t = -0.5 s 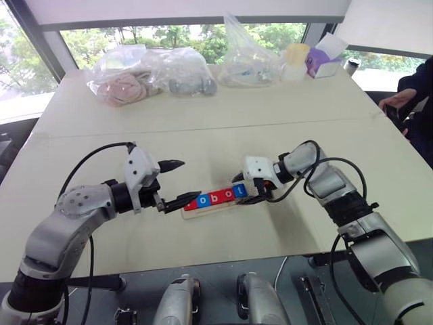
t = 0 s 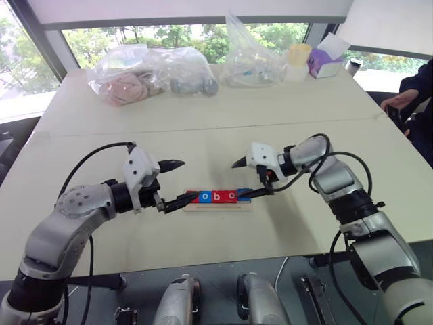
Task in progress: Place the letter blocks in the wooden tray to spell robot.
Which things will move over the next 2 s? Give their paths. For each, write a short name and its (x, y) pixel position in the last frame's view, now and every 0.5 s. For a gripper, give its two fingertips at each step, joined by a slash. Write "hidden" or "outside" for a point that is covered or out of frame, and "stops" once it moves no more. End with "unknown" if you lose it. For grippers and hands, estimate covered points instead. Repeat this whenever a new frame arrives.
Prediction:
right gripper: (231, 167)/(235, 197) (240, 161)/(238, 189) (244, 158)/(240, 186) stops

